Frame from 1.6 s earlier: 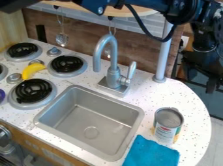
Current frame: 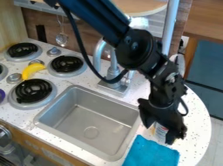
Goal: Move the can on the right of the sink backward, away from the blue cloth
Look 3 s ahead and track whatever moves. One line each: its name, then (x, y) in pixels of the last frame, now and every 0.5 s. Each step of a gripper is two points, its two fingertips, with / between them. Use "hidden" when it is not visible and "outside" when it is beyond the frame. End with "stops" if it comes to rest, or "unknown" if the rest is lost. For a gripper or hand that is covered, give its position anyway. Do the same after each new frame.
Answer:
tin can: (167, 125) (170, 124) (172, 123) (174, 118) (176, 110) (176, 108) (177, 106)
black robot gripper: (147, 128)/(169, 144) (150, 127)/(170, 142) (153, 126)/(172, 140) (155, 122)/(174, 135) (158, 115)/(176, 127) (155, 113)/(174, 126) (153, 112)/(172, 125)

